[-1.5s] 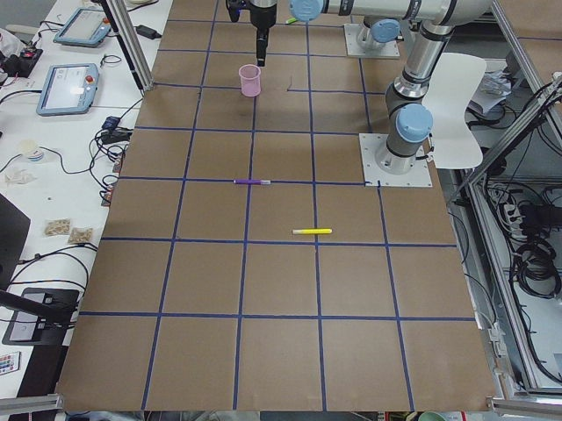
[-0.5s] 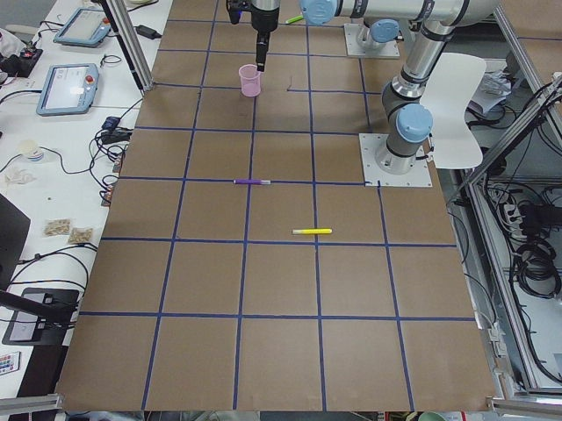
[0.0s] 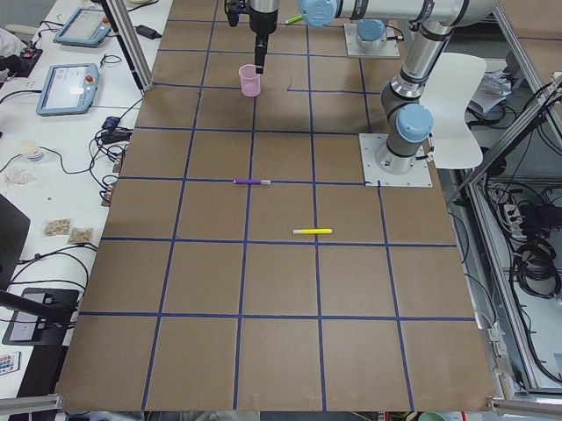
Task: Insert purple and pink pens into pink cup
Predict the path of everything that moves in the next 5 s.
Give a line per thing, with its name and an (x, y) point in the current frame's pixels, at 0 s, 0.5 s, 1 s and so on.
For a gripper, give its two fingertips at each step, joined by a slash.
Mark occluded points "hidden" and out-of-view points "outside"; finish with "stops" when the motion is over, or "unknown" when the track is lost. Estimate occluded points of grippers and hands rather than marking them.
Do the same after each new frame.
robot's left gripper: (260, 75)/(262, 57) (258, 74)/(261, 56) (259, 75)/(262, 57) (259, 76)/(261, 58) (264, 87)/(265, 69) (252, 133)/(255, 115) (240, 172)/(249, 154) (239, 184)/(248, 167) (238, 192)/(245, 175) (236, 193)/(241, 178) (236, 191)/(240, 179)
robot's right gripper: outside outside outside outside outside (309, 1)/(299, 1) (308, 2)/(298, 1) (308, 5)/(298, 4) (304, 5)/(302, 5) (304, 4)/(301, 4) outside

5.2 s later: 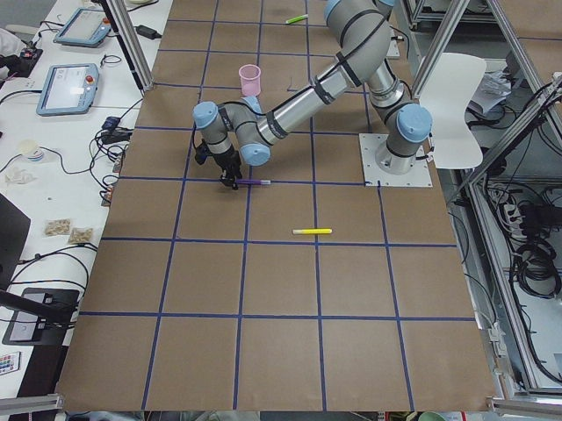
purple pen: (252, 182) (252, 183) (251, 179) (248, 168) (246, 161) (246, 157) (245, 152) (240, 123) (233, 83) (238, 71) (247, 68)
pink pen: hidden hidden hidden (252, 32) hidden hidden hidden hidden (252, 76) stops
robot's left gripper: (236, 190)/(240, 179) (237, 186)/(239, 181) (236, 182)/(237, 179) (231, 169)/(233, 166) (230, 160)/(231, 156) (229, 153)/(230, 150) (228, 150)/(230, 147) (223, 132)/(224, 129) (213, 82)/(213, 79) (222, 66)/(221, 62) (227, 67)/(225, 63)
robot's right gripper: outside outside outside (261, 14)/(257, 13) (252, 32)/(249, 31) (253, 44)/(249, 43) (258, 46)/(244, 43) (251, 9)/(231, 0) outside outside outside

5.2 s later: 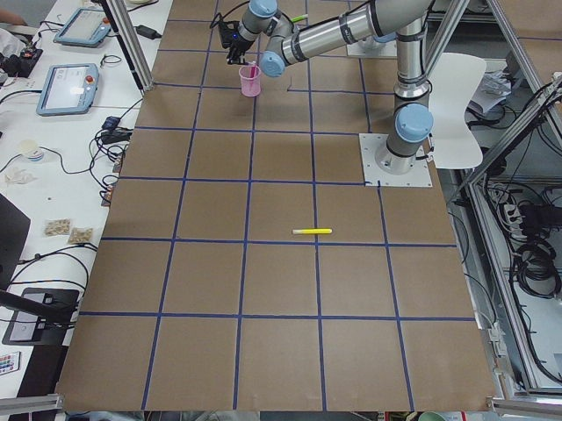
purple pen: (251, 67) (248, 70) (247, 73) (248, 74) (249, 76) stops
robot's left gripper: (230, 65)/(229, 61) (229, 67)/(228, 63) (229, 69)/(228, 66) (229, 71)/(229, 68) (231, 72)/(230, 69) (232, 74)/(231, 70) (233, 77)/(229, 62) (232, 79)/(229, 61) (248, 82)/(251, 64) (257, 72)/(260, 55) (254, 73)/(257, 55)

